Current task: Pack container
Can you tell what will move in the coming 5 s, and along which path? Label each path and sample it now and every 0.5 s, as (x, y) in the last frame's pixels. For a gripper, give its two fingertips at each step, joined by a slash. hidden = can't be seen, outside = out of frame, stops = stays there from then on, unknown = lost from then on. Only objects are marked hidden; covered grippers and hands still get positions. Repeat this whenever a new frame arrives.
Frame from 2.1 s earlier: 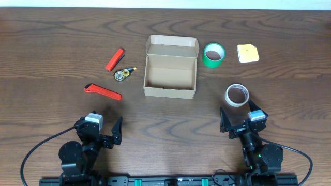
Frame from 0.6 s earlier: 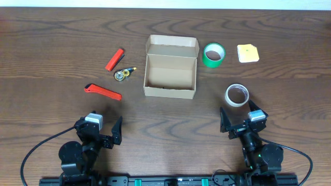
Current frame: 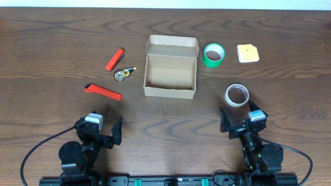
robot's right gripper: (221, 108)/(248, 101) (221, 108)/(248, 101) (221, 108)/(248, 101) (221, 108)/(248, 101) (221, 108)/(248, 101) (221, 108)/(248, 101) (221, 108)/(248, 101) (221, 108)/(248, 101) (221, 108)/(248, 101) (210, 115)/(229, 105) (217, 96)/(238, 90)

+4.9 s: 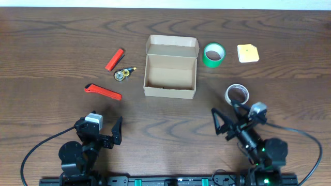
green tape roll: (214, 55) (214, 55) (214, 55) (213, 56) (211, 50) (191, 39) (158, 66) (159, 65) (158, 68) (164, 73) (164, 73)
robot's right gripper: (214, 107)/(233, 99) (220, 51)/(243, 50) (221, 43)/(243, 42) (216, 53)/(227, 51) (223, 47)/(224, 47) (188, 28)/(188, 28) (171, 60)/(171, 60) (172, 61)/(172, 61) (170, 64)/(170, 64) (168, 71)/(179, 70) (180, 76)/(191, 75)

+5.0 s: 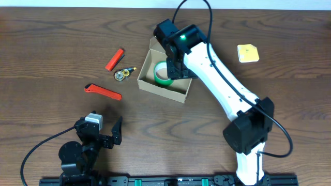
green tape roll: (164, 73) (164, 73) (164, 73) (165, 74) (169, 77) (171, 79) stops
white tape roll: hidden hidden (237, 95) hidden hidden (237, 95) (237, 95) (237, 95) (237, 95) (236, 97) (223, 75)
robot's right gripper: (180, 76)/(191, 75) (187, 80)/(198, 80) (183, 79)/(197, 82) (186, 86)/(192, 88) (197, 83)/(200, 84) (196, 84)/(210, 84) (231, 62)/(251, 64) (250, 81)/(267, 83) (243, 91)/(257, 92) (244, 96)/(249, 96) (254, 71)/(254, 71)

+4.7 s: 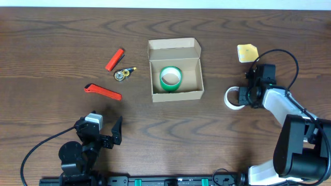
white tape roll: (236, 98) (214, 59) (190, 55) (170, 71) (170, 74) (171, 74) (170, 76) stops
robot's right gripper: (247, 98)/(247, 98) (241, 43)/(241, 43) (182, 60)/(182, 60) (182, 69)/(182, 69) (181, 74)/(181, 74) (182, 73)/(182, 73) (180, 74)/(181, 74) (173, 75)/(185, 74) (191, 39)/(219, 39) (214, 41)/(243, 41) (231, 47)/(254, 60)

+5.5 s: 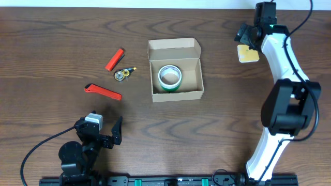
yellow notepad: (248, 53) (248, 53) (247, 54) (247, 54) (245, 55) (244, 56) (242, 33) (206, 36) (176, 59) (170, 70) (168, 72)
robot's right gripper: (242, 36)/(264, 45) (239, 41)/(262, 45) (237, 47)/(259, 50) (236, 48)/(258, 51) (237, 50)/(255, 52) (237, 50)/(253, 52) (240, 20)/(258, 23) (190, 31)/(206, 29) (163, 60)/(179, 57) (161, 66)/(177, 64) (155, 69)/(177, 66)

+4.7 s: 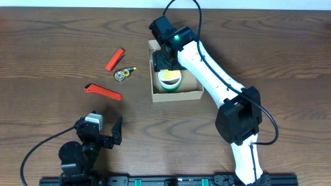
robot's left gripper: (96, 112)/(121, 117) (96, 112)/(121, 117) (96, 112)/(121, 117) (96, 112)/(121, 117) (96, 112)/(121, 117) (96, 112)/(121, 117) (100, 113)/(123, 117) (91, 110)/(115, 110) (87, 97)/(113, 96) (85, 78)/(111, 78) (89, 48)/(112, 57)
robot's right gripper: (159, 67)/(178, 65) (154, 69)/(178, 67) (157, 61)/(184, 57) (202, 63)/(237, 55) (228, 109)/(263, 100) (231, 116)/(265, 106) stops

